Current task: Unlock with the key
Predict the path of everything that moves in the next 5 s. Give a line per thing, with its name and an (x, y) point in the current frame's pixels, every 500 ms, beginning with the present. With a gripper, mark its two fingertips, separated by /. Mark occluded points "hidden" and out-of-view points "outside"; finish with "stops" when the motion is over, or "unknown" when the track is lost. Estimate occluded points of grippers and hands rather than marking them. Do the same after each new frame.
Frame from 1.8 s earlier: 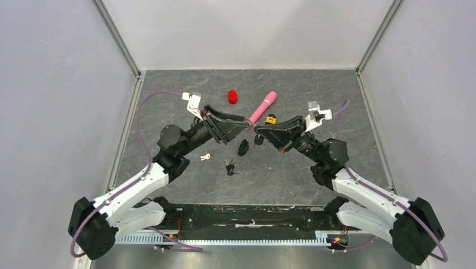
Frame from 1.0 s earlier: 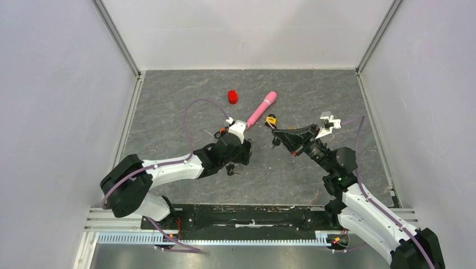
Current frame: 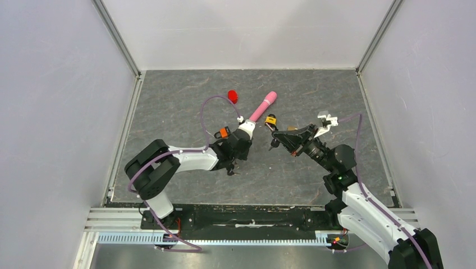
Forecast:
black padlock: (243, 147) (234, 132) (233, 114) (234, 106) stops
black-headed keys on a ring: (274, 137) (274, 136) (268, 135) (259, 130) (249, 130) (250, 130) (251, 128) stops
robot's left gripper: (243, 147)/(248, 149) (238, 128)/(242, 129) (236, 115)/(237, 114) (239, 106)/(238, 104) stops
robot's right gripper: (275, 132)/(275, 132) (276, 127)/(276, 127) (267, 128)/(267, 128) (258, 123)/(258, 123) (248, 123)/(249, 123) (249, 122)/(249, 122) (251, 120)/(251, 120) stops

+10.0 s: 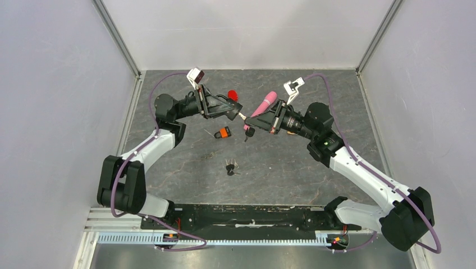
black padlock: (231, 106) (230, 107) (231, 109) (234, 111) (236, 108) (237, 109) (241, 115) (240, 123) (239, 124) (238, 124) (237, 128)
black-headed keys on a ring: (248, 128) (247, 128) (247, 128) (248, 127) (247, 126) (250, 132) (251, 138) (249, 145) stops
robot's left gripper: (235, 108)/(234, 107) (235, 109)/(234, 107) (235, 109)/(233, 108) (241, 113)/(240, 112) (243, 109)/(242, 108) (247, 110)/(245, 113) (250, 116)/(249, 118) (249, 124)/(248, 125) (248, 126)/(248, 127) (247, 124)/(247, 125) (237, 120)/(239, 121)
robot's right gripper: (247, 120)/(247, 120) (246, 121)/(246, 121) (246, 119)/(246, 119) (245, 119)/(245, 119) (244, 119)/(244, 119) (247, 122)/(247, 122) (251, 126)/(246, 126) (253, 126)/(252, 122) (249, 129)/(248, 126) stops

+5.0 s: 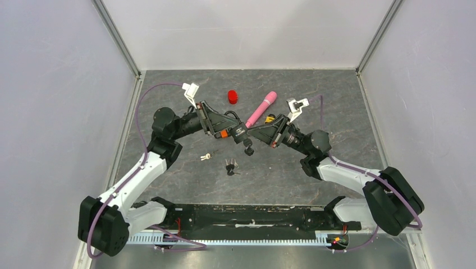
black padlock: (237, 129) (237, 129) (241, 129) (241, 132) (244, 138) (260, 148) (275, 156) (272, 155) (273, 155) (295, 151) (321, 144)
black-headed keys on a ring: (248, 147) (248, 146) (250, 149) (250, 150) (250, 150) hidden hidden (282, 169) (282, 169) (299, 167) (319, 166)
robot's left gripper: (237, 120)/(238, 121) (237, 119)/(237, 119) (238, 121)/(238, 121) (237, 123)/(237, 123) (237, 130)/(237, 129) (240, 145)/(241, 144) (203, 131)/(212, 125) (158, 125)/(177, 119) (152, 131)/(172, 125) stops
robot's right gripper: (248, 130)/(248, 129) (248, 130)/(248, 130) (242, 132)/(242, 127) (236, 133)/(240, 129) (243, 135)/(247, 131) (270, 148)/(273, 144) (278, 156)/(280, 151) (265, 167)/(276, 152) (270, 159)/(286, 151) (284, 157)/(295, 154) (325, 146)/(336, 150)

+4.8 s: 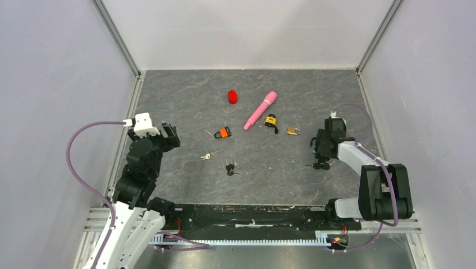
black padlock: (320, 147) (322, 138) (325, 129) (326, 125) stops
black-headed keys on a ring: (319, 166) hidden hidden hidden hidden hidden hidden hidden hidden hidden (328, 140)
yellow padlock: (271, 120) (271, 120) (271, 120) (271, 120) (271, 120) (271, 120) (270, 121) (268, 125) (263, 134) (265, 137) (266, 140)
robot's left gripper: (153, 131)/(174, 126) (157, 131)/(178, 127) (162, 131)/(182, 129) (164, 131)/(184, 129) (165, 132)/(185, 130) (168, 133)/(188, 131) (168, 133)/(188, 132) stops
robot's right gripper: (318, 151)/(329, 154) (326, 126)/(340, 131) (298, 112)/(313, 113) (273, 119)/(287, 118) (271, 127)/(282, 126) (271, 130)/(279, 128) (274, 129)/(275, 129) (273, 134)/(274, 134) (268, 142)/(268, 141) (272, 146)/(272, 145) (275, 142)/(284, 136)

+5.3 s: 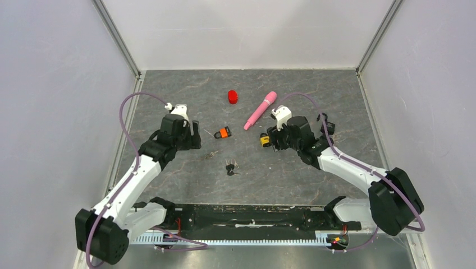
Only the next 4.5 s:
small silver keys: (207, 156) (207, 156) (207, 156) (209, 157) (213, 159) (216, 161) (216, 162) (216, 165) (218, 162) (228, 147)
robot's left gripper: (181, 140)/(199, 139) (200, 155)/(213, 155) (211, 155)/(217, 155) (213, 154)/(213, 154) (220, 159)/(220, 159) (215, 154)/(222, 154) (211, 160)/(221, 160) (217, 160)/(219, 160) (218, 156)/(218, 156) (228, 139)/(228, 139)
robot's right gripper: (270, 139)/(282, 132) (275, 141)/(289, 135) (277, 143)/(291, 137) (277, 144)/(291, 137) (268, 148)/(280, 141) (265, 149)/(277, 142) (265, 150)/(277, 143) (265, 150)/(277, 144) (262, 154)/(273, 146) (243, 160)/(250, 151)

